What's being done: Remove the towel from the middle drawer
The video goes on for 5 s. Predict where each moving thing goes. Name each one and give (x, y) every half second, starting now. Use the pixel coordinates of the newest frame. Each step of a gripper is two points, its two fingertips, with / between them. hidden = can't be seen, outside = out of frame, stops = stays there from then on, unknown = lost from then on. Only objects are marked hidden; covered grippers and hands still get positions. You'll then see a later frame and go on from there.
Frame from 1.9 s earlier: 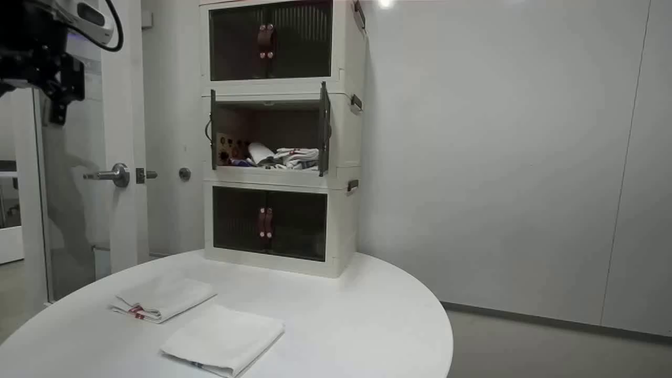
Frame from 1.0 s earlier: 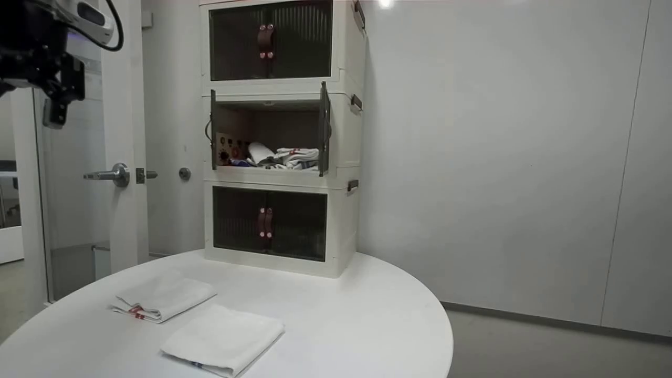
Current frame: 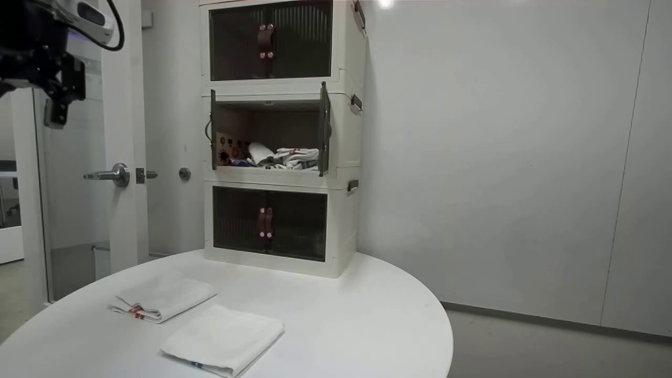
gripper: (56, 129)/outside (150, 100)/(97, 112) (236, 104)/(195, 116) (267, 128)/(234, 141) (278, 132)/(249, 147) (279, 135)/(251, 151) (293, 124)/(269, 144) (301, 134)/(277, 153) (312, 135)/(290, 154) (308, 144)/(289, 161) (305, 154)/(298, 161)

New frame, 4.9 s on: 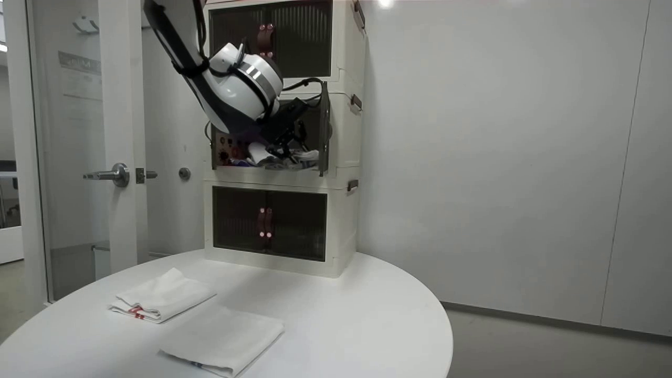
gripper: (306, 152)/(296, 162) (304, 153)/(301, 156) (308, 142)/(301, 149) (305, 145)/(302, 148) (302, 143)/(301, 144) (294, 135)/(285, 142) (293, 139)/(286, 146) (302, 141)/(282, 157) (311, 136)/(290, 155) (309, 146)/(297, 159) (306, 152)/(305, 154)

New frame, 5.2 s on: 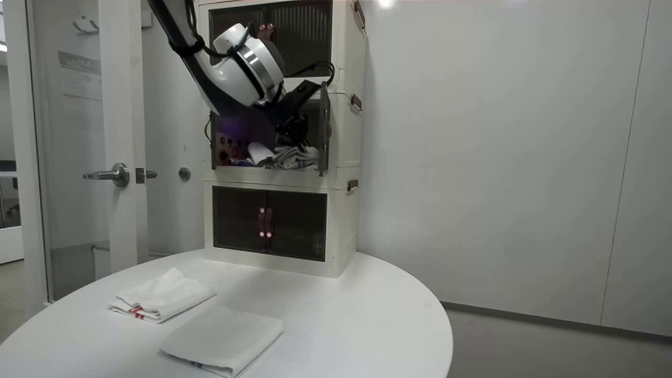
white towel with red stripes: (296, 154) (296, 144) (286, 132) (261, 138) (239, 170) (234, 191) (241, 210) (247, 229) (247, 240) (247, 250) (247, 260)
gripper: (307, 150)/(305, 152) (305, 130)/(303, 132) (294, 107)/(292, 109) (266, 110)/(264, 112) (247, 144)/(244, 145) (243, 163)/(239, 164) (240, 186)/(237, 187) (255, 201)/(251, 203) (274, 209)/(270, 211) (270, 222)/(266, 223) (258, 235)/(255, 237)

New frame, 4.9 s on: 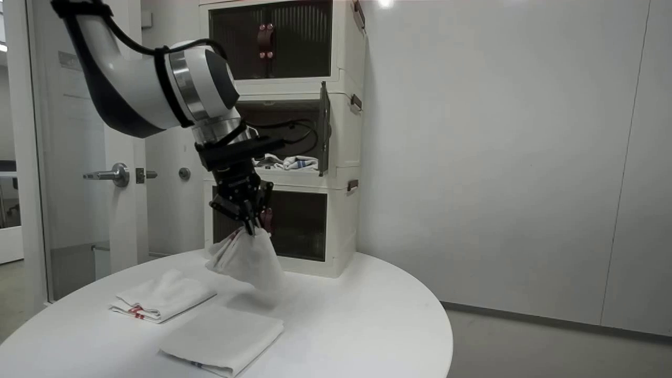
white towel with red stripes: (247, 259) (247, 268) (248, 272) (244, 279) (237, 291) (234, 296) (226, 312) (216, 324) stops
gripper: (260, 233)/(257, 235) (254, 246)/(250, 248) (261, 244)/(258, 246) (257, 247)/(254, 249) (250, 266)/(243, 269) (265, 256)/(234, 273) (279, 231)/(239, 253) (263, 216)/(218, 233) (235, 197)/(191, 209) (248, 173)/(206, 179) (273, 131)/(235, 128)

